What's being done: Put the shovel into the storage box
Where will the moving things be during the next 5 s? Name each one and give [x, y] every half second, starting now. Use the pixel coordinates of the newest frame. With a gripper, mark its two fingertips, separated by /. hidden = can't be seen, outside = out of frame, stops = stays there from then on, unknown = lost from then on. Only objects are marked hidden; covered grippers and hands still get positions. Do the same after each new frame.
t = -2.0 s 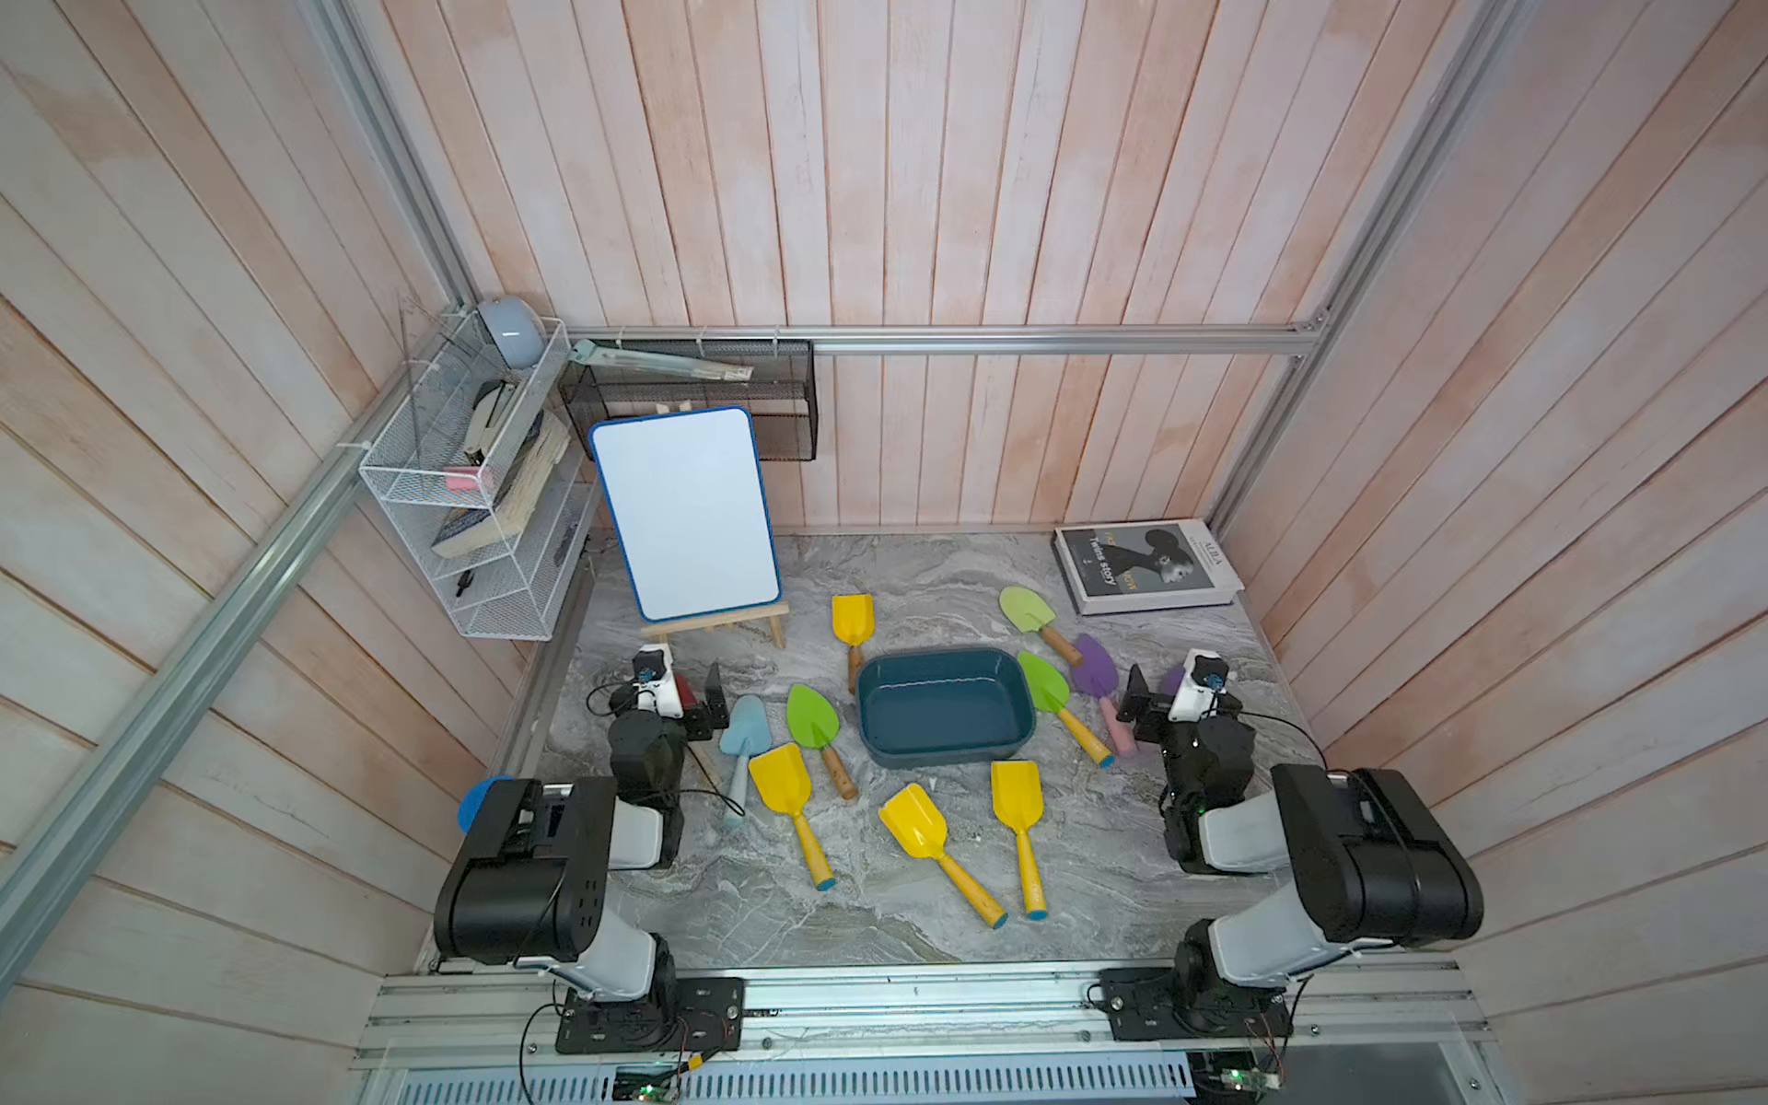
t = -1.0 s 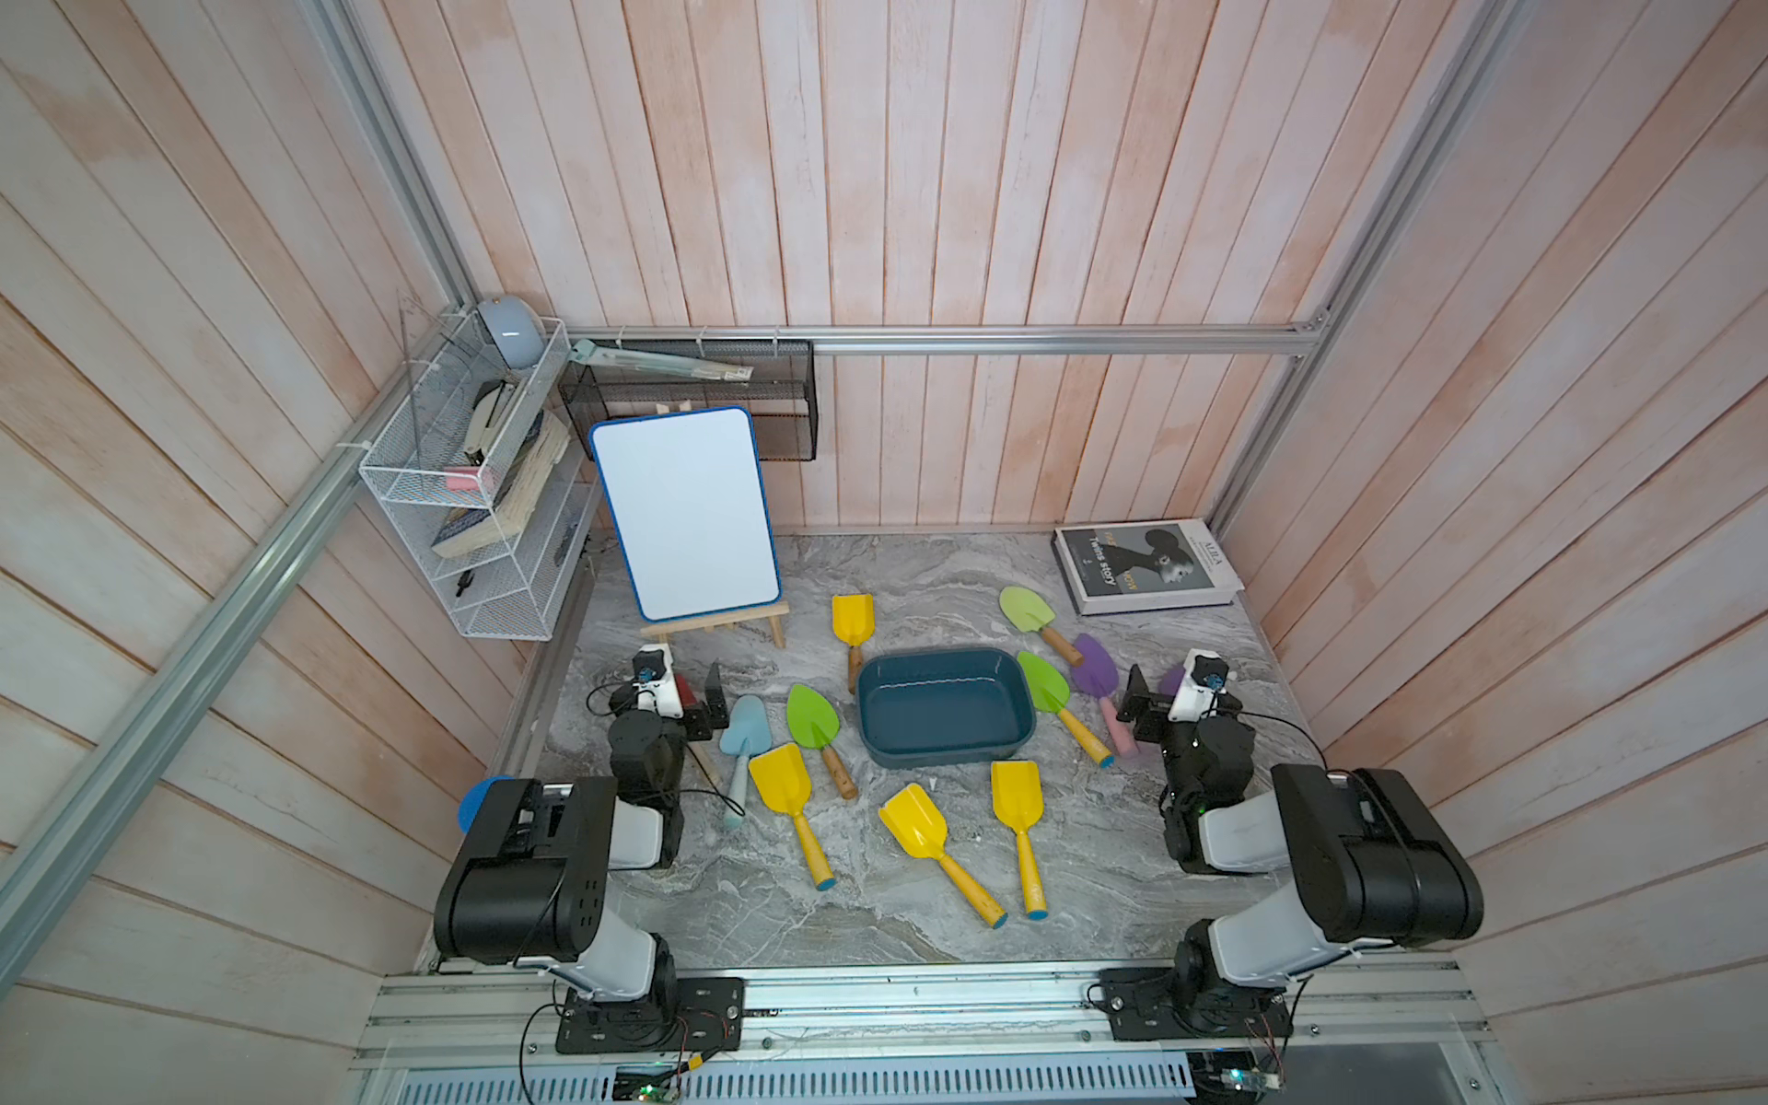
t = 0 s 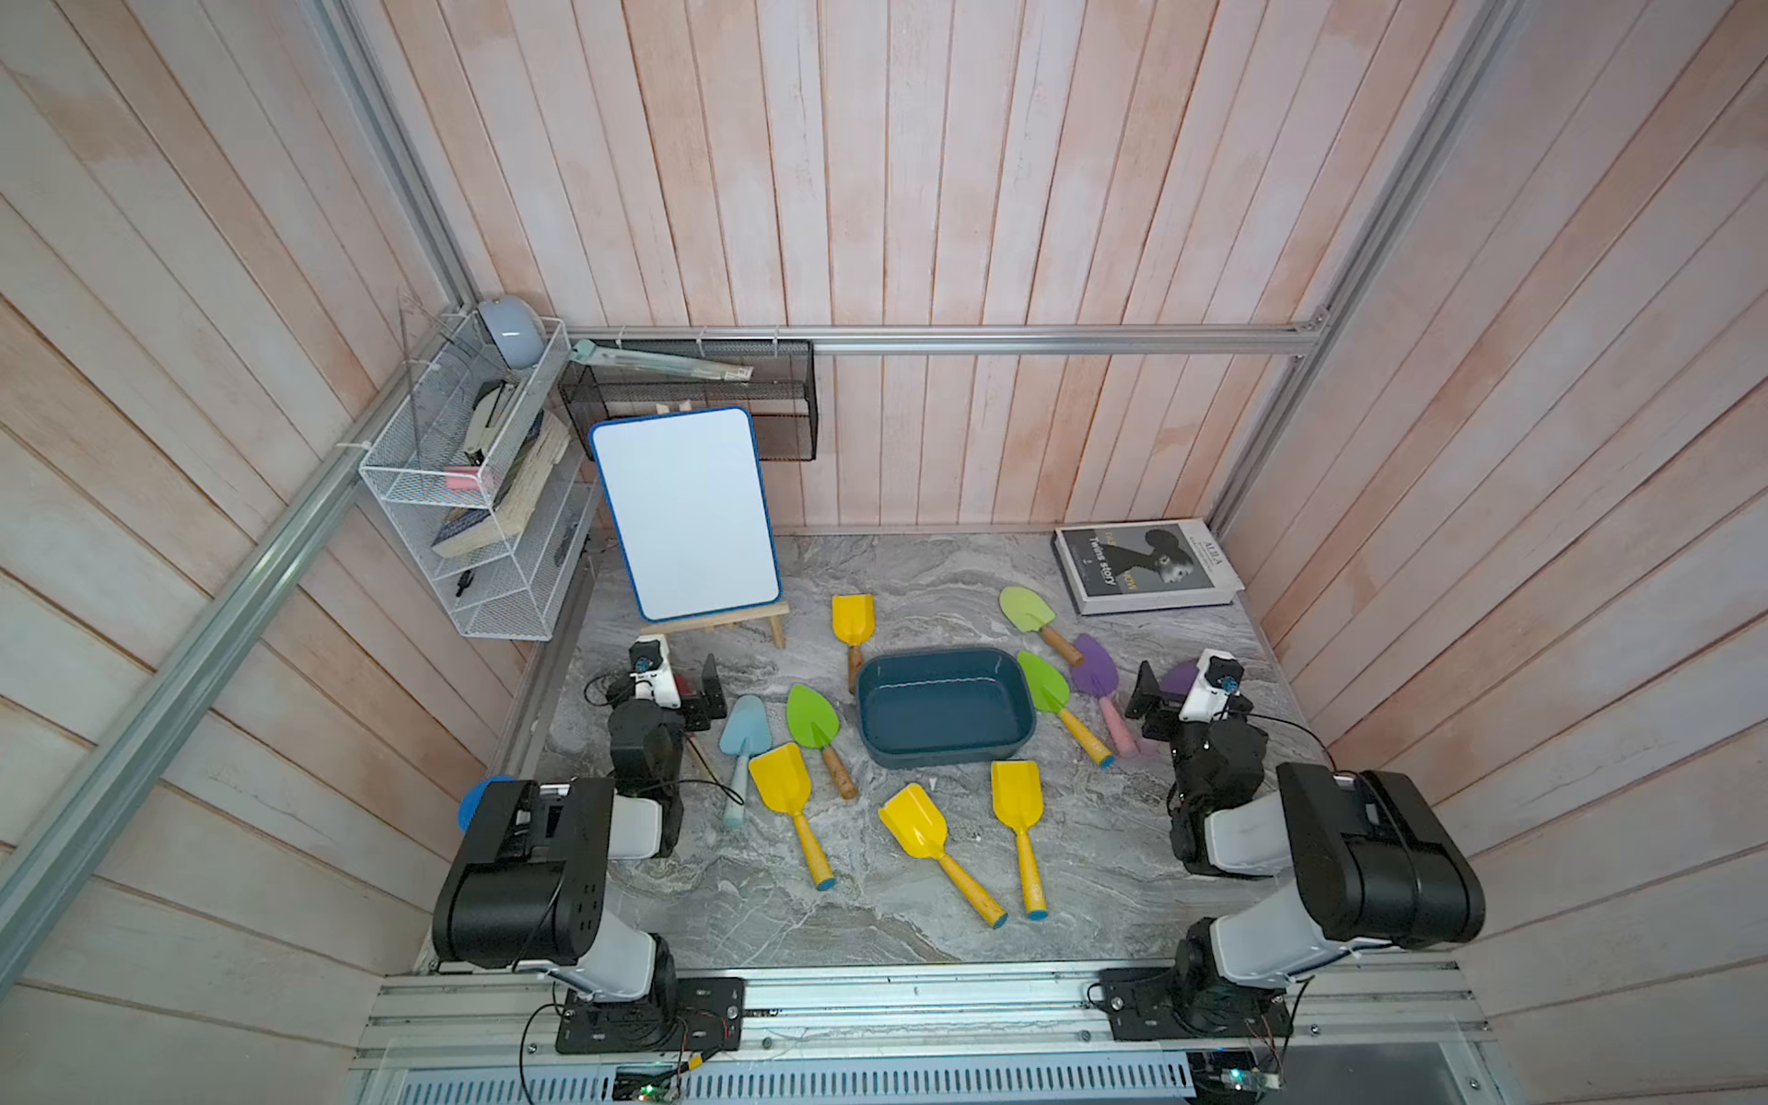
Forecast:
robot's left gripper: [643, 666]/[710, 659] [610, 620]/[685, 602] [801, 625]/[867, 627] [912, 585]/[956, 620] [946, 705]/[978, 747] [943, 719]/[973, 766] [913, 624]/[946, 662] [915, 618]/[939, 657] [917, 624]/[934, 666] [920, 651]/[931, 680] [926, 652]/[931, 662]
robot's right gripper: [1143, 665]/[1211, 676] [1170, 610]/[1241, 622] [1102, 618]/[1160, 628] [1074, 683]/[1117, 699] [1078, 699]/[1120, 715] [1076, 711]/[1120, 725] [1074, 713]/[1117, 726] stops

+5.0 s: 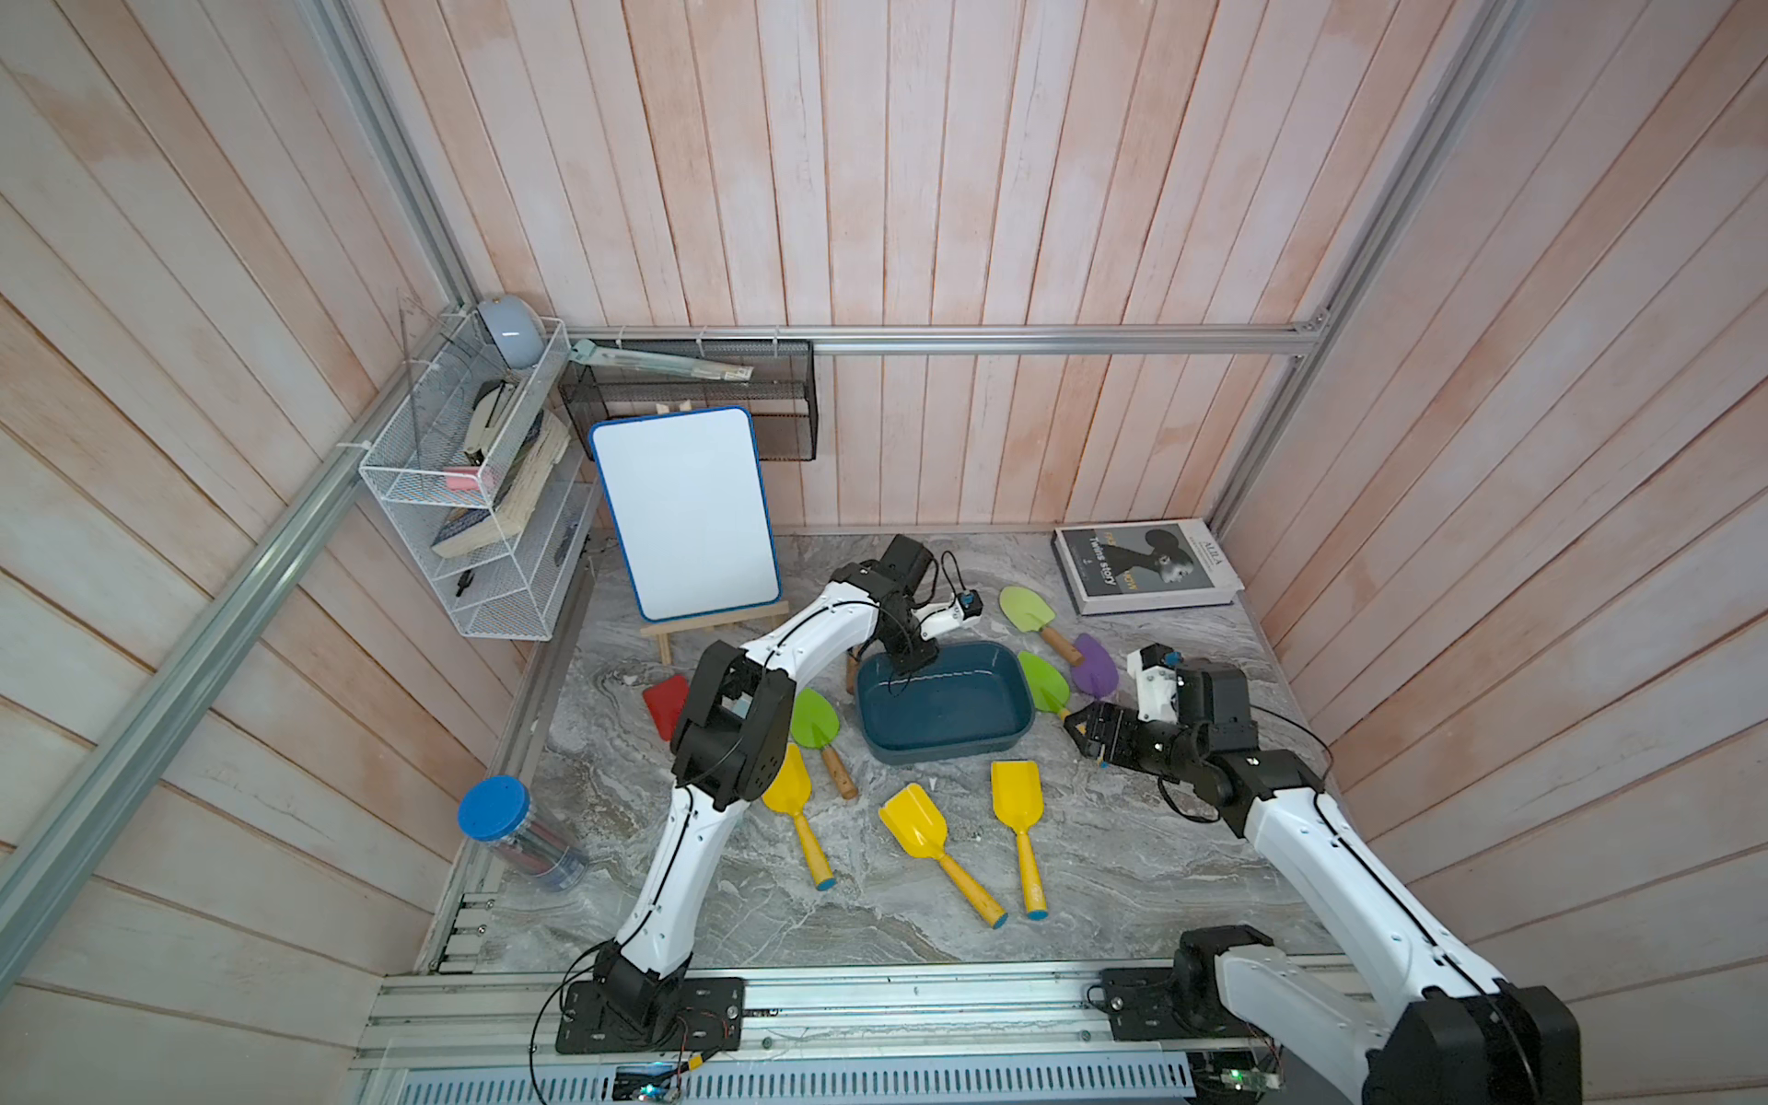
dark teal storage box: [945, 702] [953, 699] [946, 674] [942, 660] [941, 656] [933, 664] stops
robot's left gripper: [926, 652]/[931, 662] [930, 656]/[932, 660] [904, 628]/[907, 630] [890, 652]/[894, 652] [891, 654]/[895, 654] [877, 668]/[881, 668] [876, 674]/[880, 673] [875, 672]/[879, 672] [857, 678]/[891, 674] [866, 642]/[913, 639] [854, 632]/[917, 637]
robot's right gripper: [1067, 722]/[1112, 734] [1068, 723]/[1113, 735] [1070, 721]/[1116, 732] [1069, 722]/[1114, 733] [1067, 723]/[1110, 735] [1061, 729]/[1103, 741] [1058, 732]/[1100, 745] [1057, 730]/[1097, 743] [1056, 732]/[1097, 744] [1058, 731]/[1099, 744] [1079, 650]/[1126, 659]

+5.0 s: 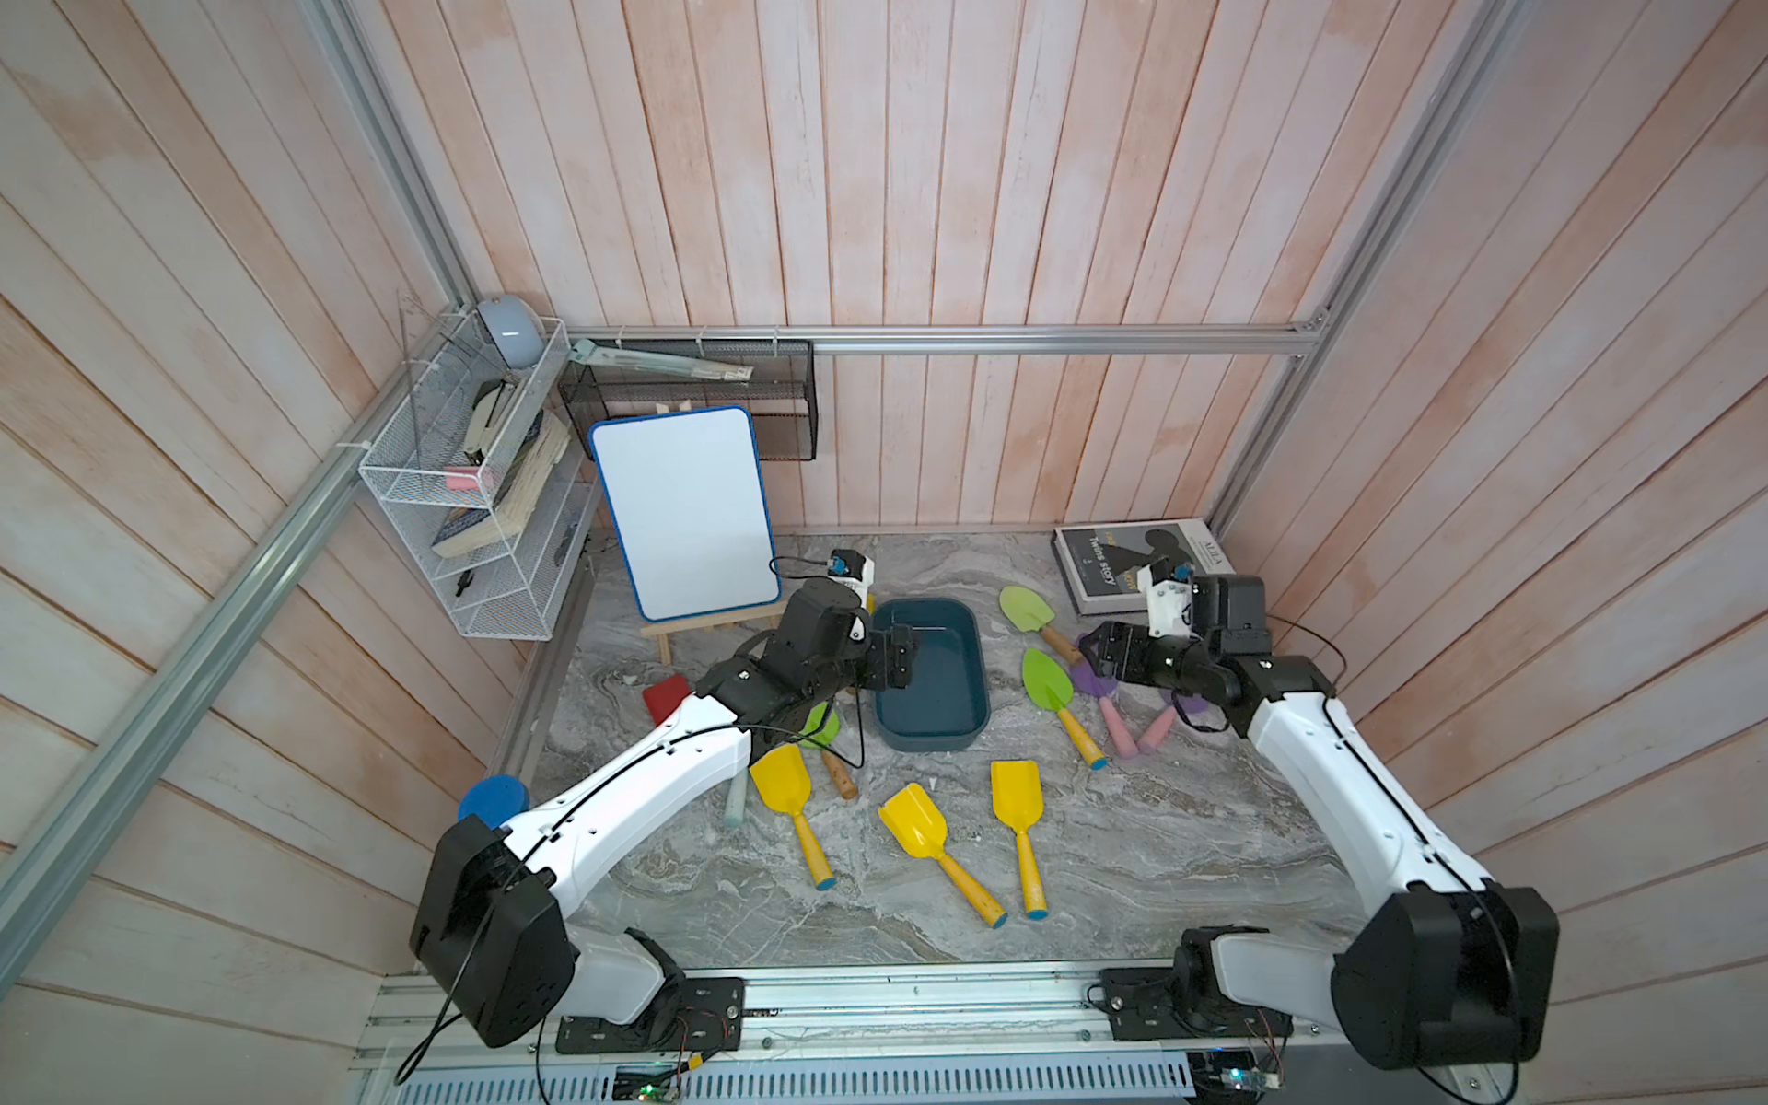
light green shovel with wooden handle: [1039, 622] [1039, 622] [1039, 622] [1039, 622] [1039, 621] [1034, 623] [1004, 639] [990, 636] [975, 646] stops
robot's left gripper: [856, 633]/[918, 640] [880, 650]/[938, 667] [888, 650]/[947, 670] [888, 647]/[947, 667] [888, 649]/[948, 669] [892, 645]/[951, 663] [900, 631]/[940, 633] [917, 634]/[946, 629] [932, 628]/[953, 622] stops
robot's right gripper: [1081, 645]/[1128, 652] [1086, 618]/[1117, 614] [1053, 629]/[1078, 621] [1043, 640]/[1066, 631] [1048, 653]/[1063, 647] [1051, 656]/[1066, 651] [1019, 675]/[1034, 669] [993, 683]/[1009, 679] [977, 701]/[992, 696] stops

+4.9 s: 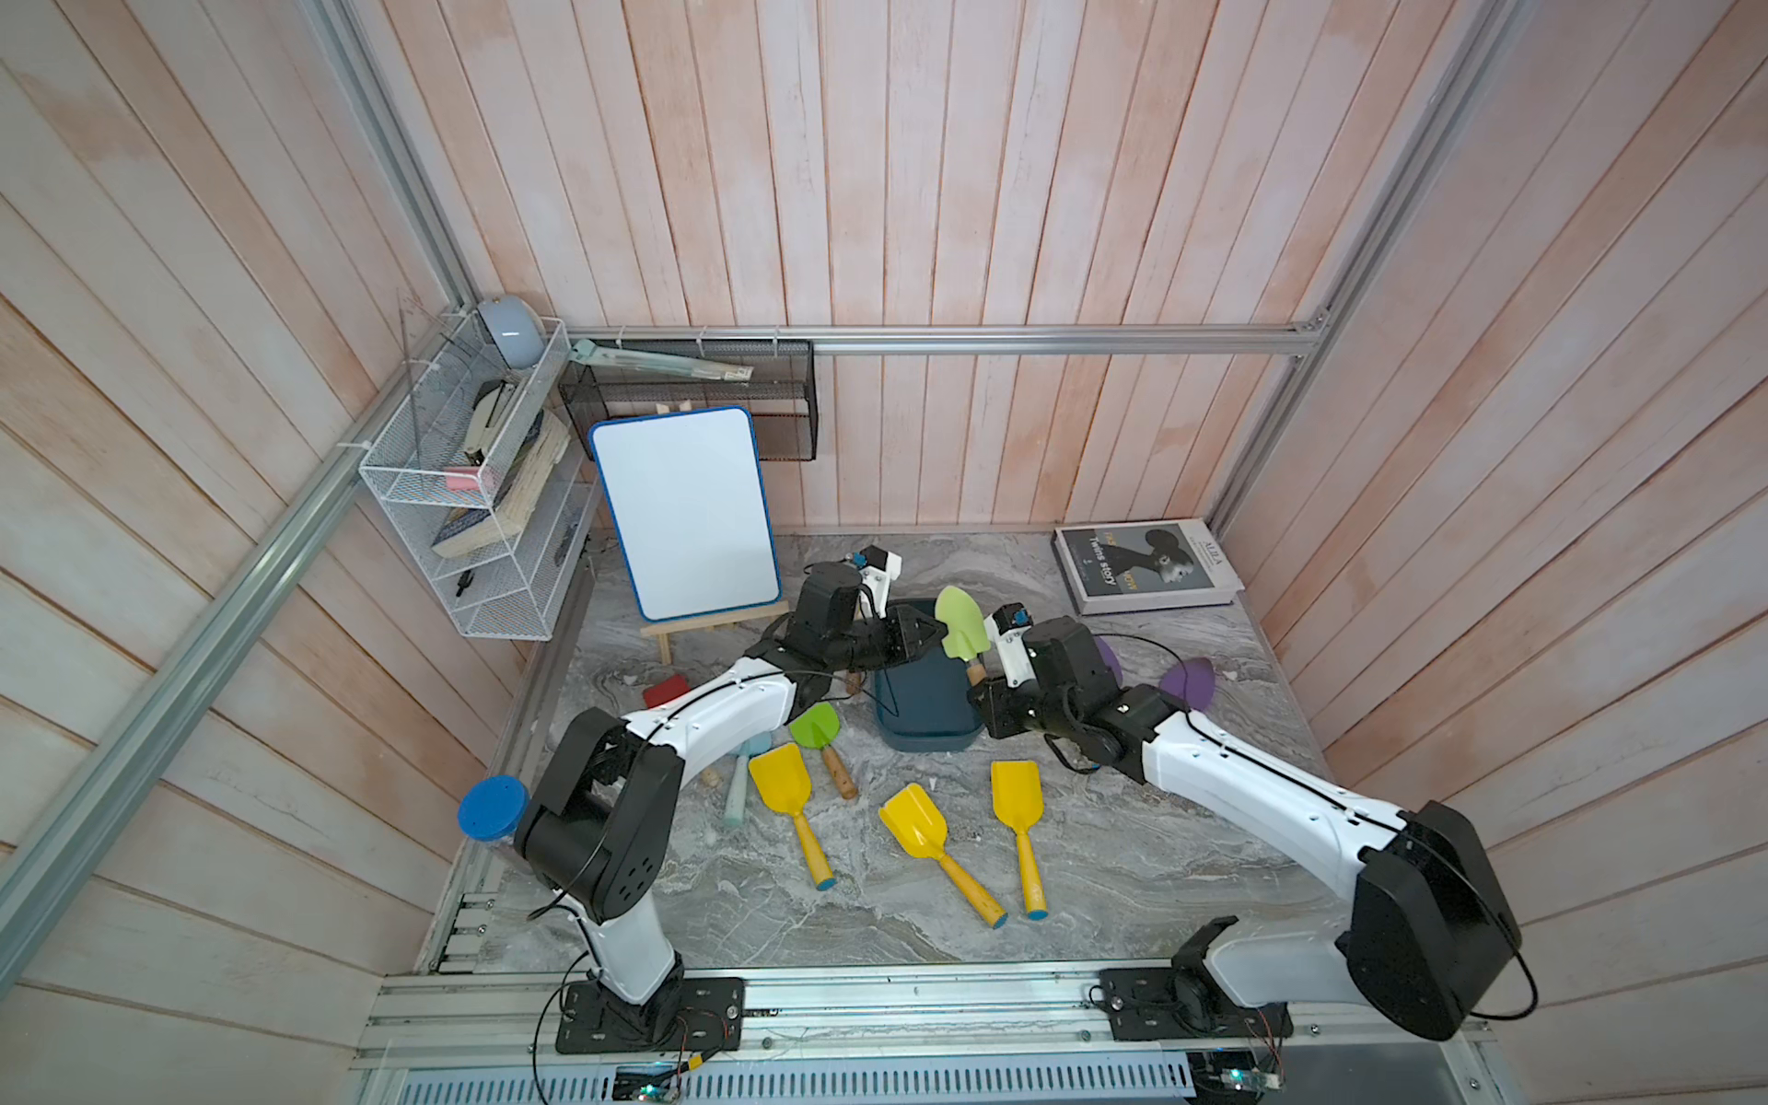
light green shovel with wooden handle: [967, 644] [964, 644] [964, 644] [953, 646] [940, 625] [946, 646] [952, 659] [948, 668] stops
robot's right gripper: [968, 695]/[984, 692] [965, 695]/[981, 692] [962, 698]/[978, 695] [948, 685]/[997, 677] [975, 696]/[1019, 689] [984, 697]/[1028, 692] stops

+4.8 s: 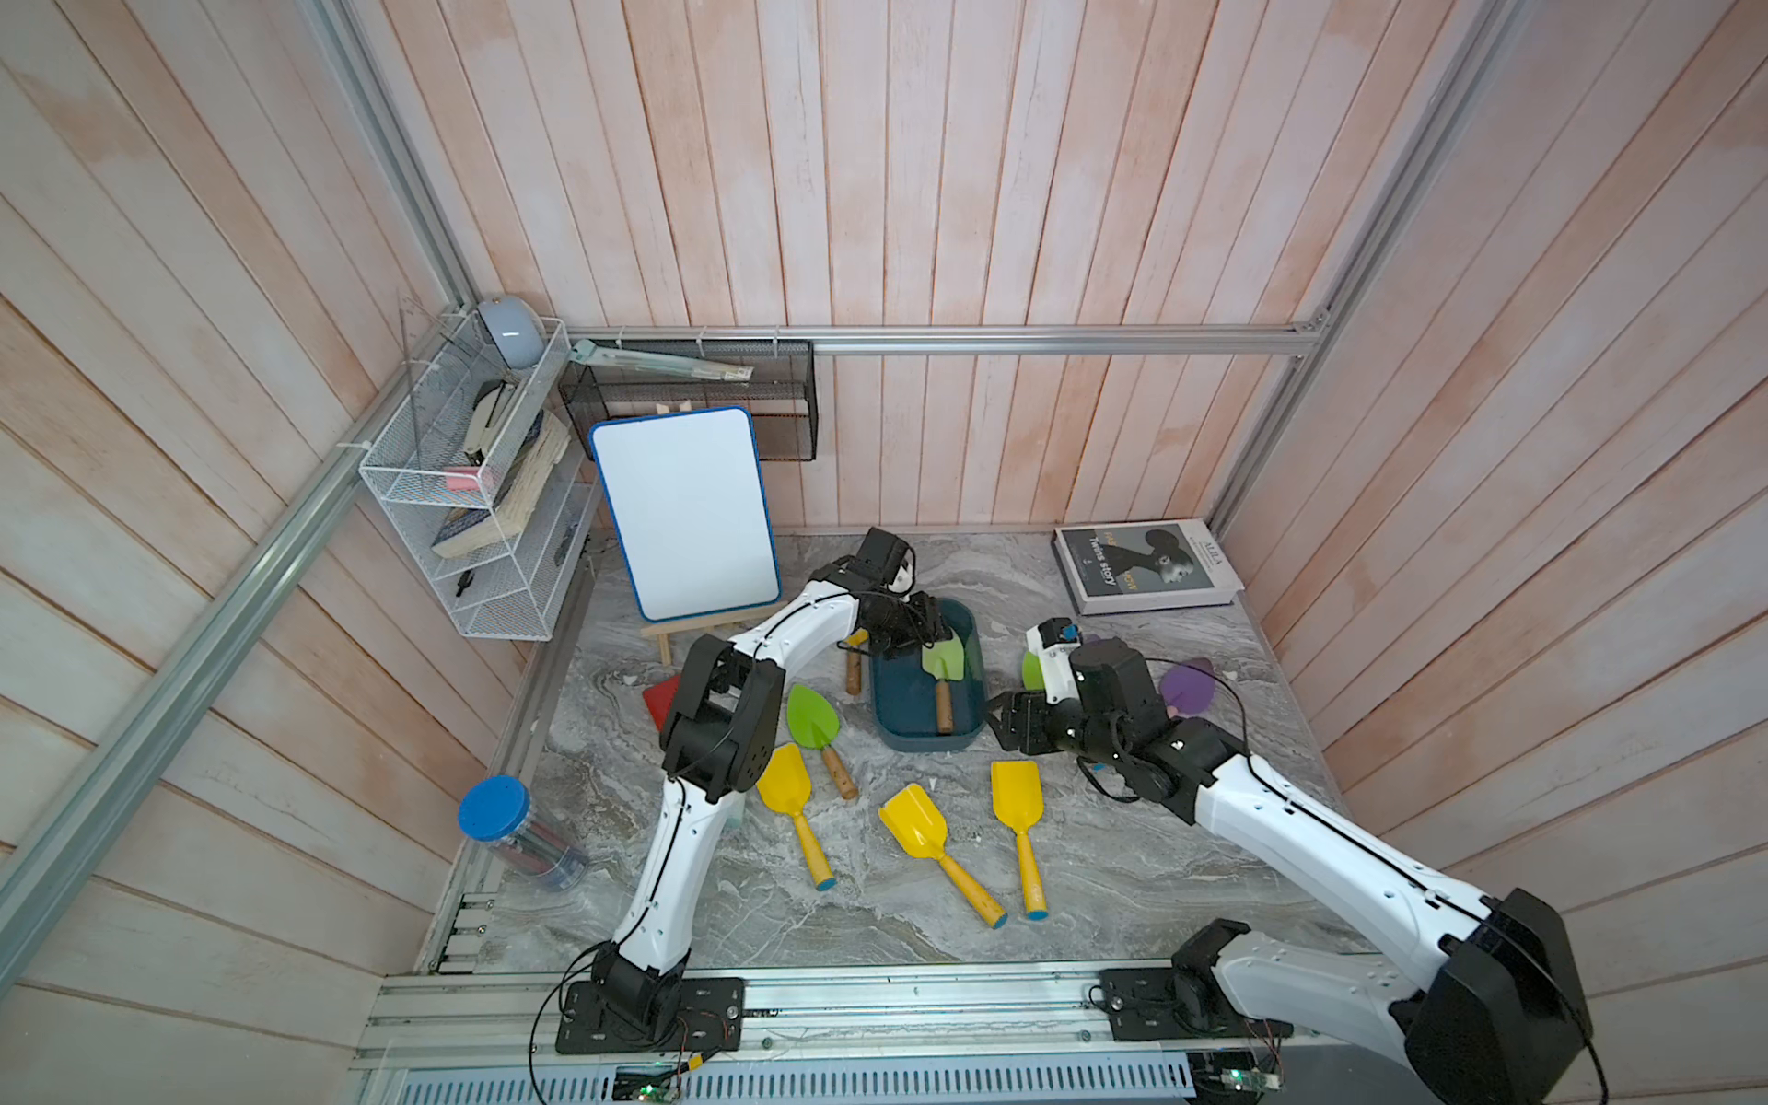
purple shovel with pink handle: hidden [1100, 685] [1100, 685] [1100, 685] [1100, 685] [1100, 685] [1100, 685] [1100, 685] [1103, 680] [1088, 656] [1047, 639]
robot's left gripper: [922, 647]/[952, 636] [916, 657]/[947, 644] [915, 645]/[951, 632] [926, 608]/[968, 596] [929, 605]/[970, 595] [932, 601]/[973, 591] [934, 602]/[975, 592] [937, 603]/[978, 592] [937, 614]/[976, 604] stops
robot's right gripper: [982, 708]/[1025, 704] [998, 702]/[1041, 703] [1044, 693]/[1087, 703] [1116, 732]/[1149, 748] [1110, 711]/[1138, 721] [1088, 716]/[1116, 723] [1094, 721]/[1117, 726] [1093, 731]/[1112, 735] [1094, 729]/[1112, 733] [1091, 704]/[1109, 707] [1038, 702]/[1056, 702]

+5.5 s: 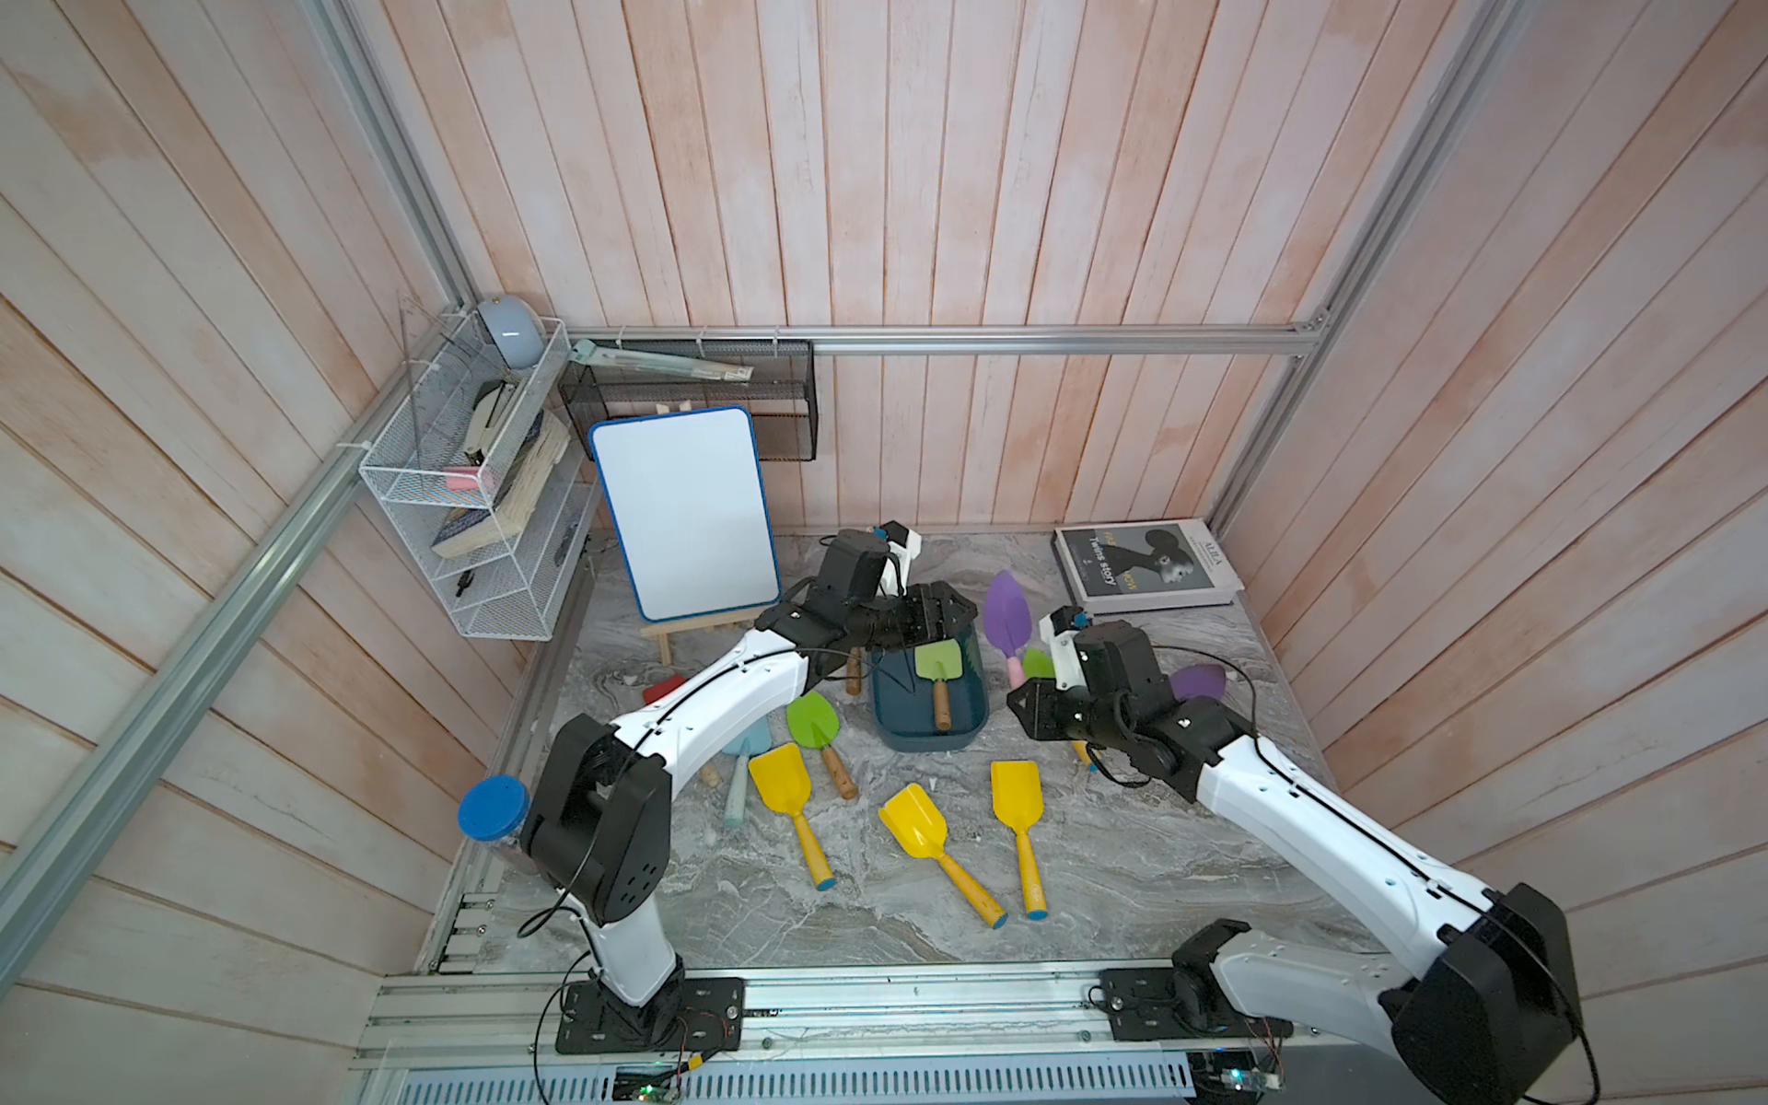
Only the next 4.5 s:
purple shovel with pink handle: [1008, 633] [997, 640] [989, 641] [985, 645] [970, 638] [948, 630] [930, 634] [923, 644] [924, 654] [927, 659]
robot's left gripper: [938, 621]/[975, 611] [945, 628]/[979, 617] [953, 632]/[973, 626] [966, 631]/[967, 630] [961, 629]/[962, 629] [933, 599]/[934, 599] [915, 612]/[916, 612] [912, 626]/[913, 625] [914, 638]/[915, 638] [917, 643]/[918, 642]

